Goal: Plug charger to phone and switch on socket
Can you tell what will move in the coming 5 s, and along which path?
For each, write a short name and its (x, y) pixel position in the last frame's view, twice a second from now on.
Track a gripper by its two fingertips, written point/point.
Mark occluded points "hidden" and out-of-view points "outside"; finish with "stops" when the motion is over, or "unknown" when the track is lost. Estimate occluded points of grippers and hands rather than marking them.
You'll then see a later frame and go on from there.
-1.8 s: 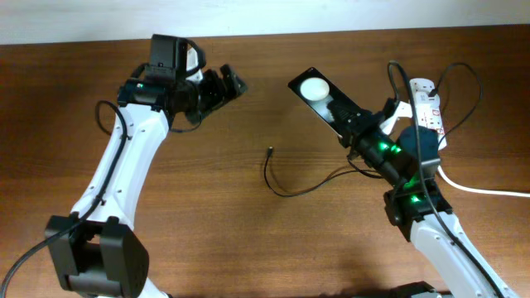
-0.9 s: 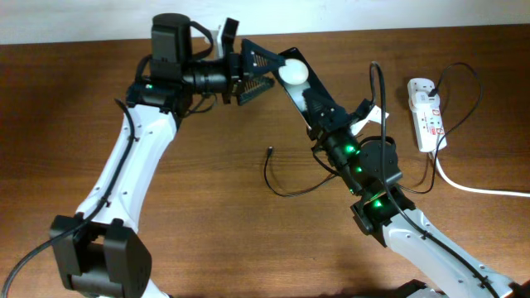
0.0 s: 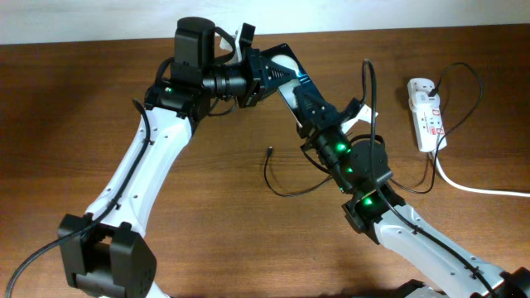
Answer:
black Galaxy phone: (294, 83) (286, 91) (260, 96) (223, 97) (186, 99) (186, 99) (184, 100) (169, 101) (167, 111) (189, 113) (214, 110)
robot's left gripper: (293, 76)/(294, 76) (292, 78)/(293, 77) (253, 92)/(254, 92) (203, 93)/(204, 93) (183, 91)/(184, 91) (183, 91)/(184, 91) (183, 92)/(183, 92) (162, 92)/(162, 92) (164, 104)/(164, 104) (187, 106)/(188, 106) (212, 101)/(213, 101)
robot's right gripper: (297, 91)/(297, 91) (298, 84)/(293, 97) (293, 91)/(295, 117) (281, 133)/(311, 141) (285, 127)/(323, 129) (274, 134)/(297, 138) (270, 151)/(280, 153) (263, 156)/(272, 159) (264, 159)/(266, 160) (267, 149)/(267, 149) (276, 147)/(276, 146)

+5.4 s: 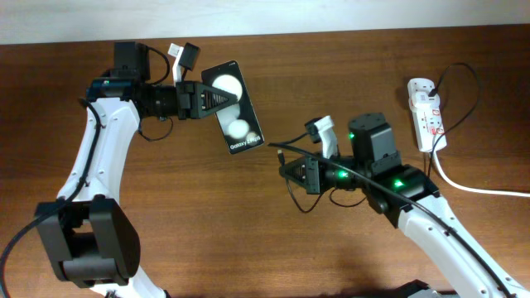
black Galaxy phone: (233, 107) (233, 108) (233, 108) (233, 108) (233, 108) (234, 108) (235, 108) (237, 109) (240, 112) (240, 122) (237, 137)
black charger cable: (388, 177) (379, 177) (376, 178) stops
robot's left gripper: (235, 97)/(235, 97) (235, 97)/(235, 97) (235, 97)/(235, 97) (235, 97)/(235, 97) (235, 97)/(235, 97) (239, 98)/(239, 98) (239, 98)/(239, 98) (240, 99)/(240, 99) (245, 101)/(245, 101) (243, 107)/(243, 107) (241, 129)/(241, 129)
robot's right gripper: (281, 171)/(282, 171) (260, 170)/(260, 170) (252, 175)/(252, 175) (252, 173)/(252, 173) (252, 171)/(252, 171) (253, 171)/(253, 170) (253, 169)/(253, 169) (252, 169)/(252, 169) (250, 174)/(256, 170) (252, 180)/(264, 172) (257, 181)/(270, 173)

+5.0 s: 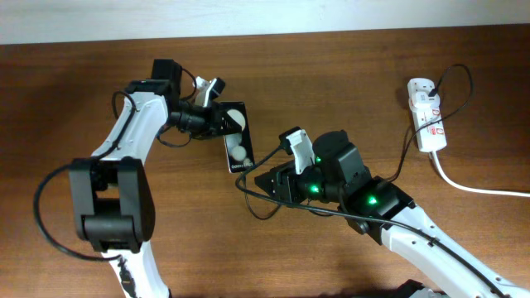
black Galaxy phone: (237, 137) (234, 144) (241, 149) (248, 150) stops
robot's left gripper: (241, 129)/(241, 129) (236, 140)/(236, 140) (235, 143)/(237, 142) (231, 144)/(239, 141) (199, 83)/(228, 83) (184, 75)/(222, 78) stops
robot's right gripper: (257, 181)/(270, 173) (259, 181)/(273, 174) (259, 181)/(273, 174) (259, 181)/(273, 174) (310, 161)/(326, 159) (441, 121)/(441, 121) (454, 115)/(454, 115) (449, 112)/(449, 112) (449, 112)/(449, 112) (447, 109)/(447, 109) (438, 110)/(438, 110)

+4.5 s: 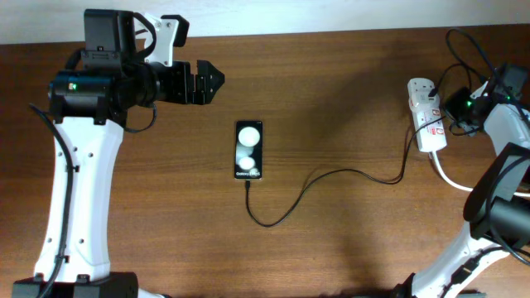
robot's right gripper: (447, 109)/(447, 109) (438, 110)/(438, 110) (436, 109)/(436, 109) (434, 111)/(434, 111) (434, 112)/(434, 112) (446, 82)/(446, 83) (396, 101)/(403, 101) (401, 141)/(451, 139) (385, 136)/(434, 126) (367, 171)/(414, 159) (360, 182)/(404, 171)

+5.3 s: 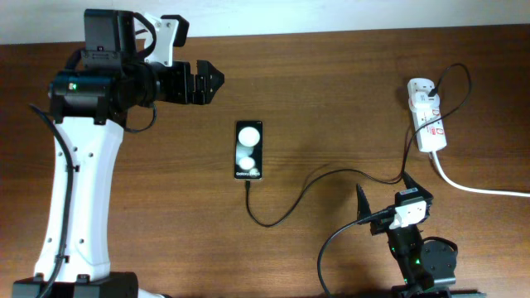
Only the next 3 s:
robot's left gripper: (183, 75)/(222, 78) (183, 75)/(222, 78) (183, 73)/(221, 80) (156, 140)/(200, 152) (162, 182)/(204, 196) (151, 183)/(195, 194) (151, 183)/(195, 194)

